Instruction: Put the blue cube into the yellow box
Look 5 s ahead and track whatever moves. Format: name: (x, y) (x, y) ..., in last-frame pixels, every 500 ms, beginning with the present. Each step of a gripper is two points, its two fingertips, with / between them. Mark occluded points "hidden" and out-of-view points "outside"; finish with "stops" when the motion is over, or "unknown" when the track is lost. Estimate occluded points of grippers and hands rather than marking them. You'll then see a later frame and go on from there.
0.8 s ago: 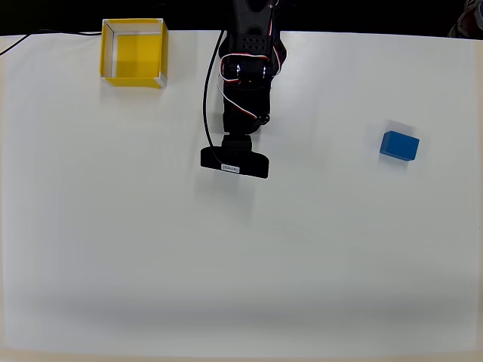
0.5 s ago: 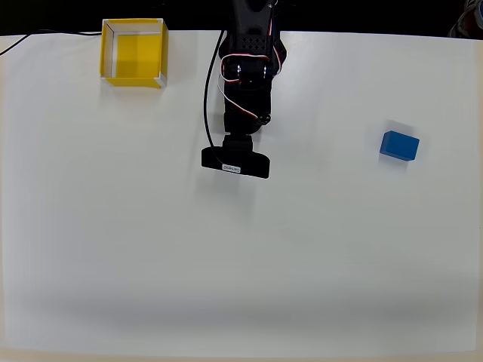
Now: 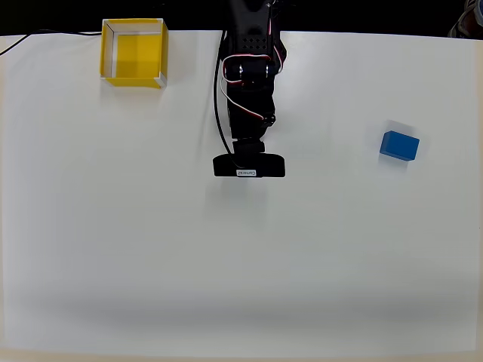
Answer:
blue cube: (399, 146) (399, 146) (399, 146) (399, 146) (399, 146) (399, 146) (399, 146) (399, 151) (365, 225) (230, 266) (146, 193)
gripper: (247, 141)/(252, 141) (329, 148)/(358, 123) (383, 130)/(403, 96) (399, 151)/(415, 116) (395, 170)/(413, 138) (395, 163)/(412, 132) (395, 162)/(408, 139) (396, 164)/(405, 148) (354, 240)/(371, 228) (221, 272)/(243, 272) (97, 196)/(116, 210)

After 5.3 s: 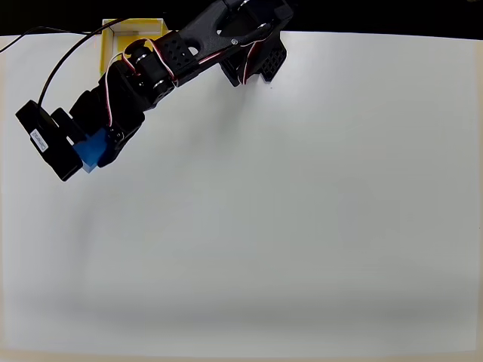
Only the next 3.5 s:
blue cube: (96, 149) (91, 84) (101, 61) (117, 53) (126, 54) (126, 60) stops
gripper: (79, 143)/(94, 161) (82, 77)/(88, 98) (102, 49)/(102, 69) (116, 45)/(115, 64) (127, 46)/(124, 65) (125, 40)/(125, 70) (159, 94)/(160, 95) (227, 139)/(227, 139)

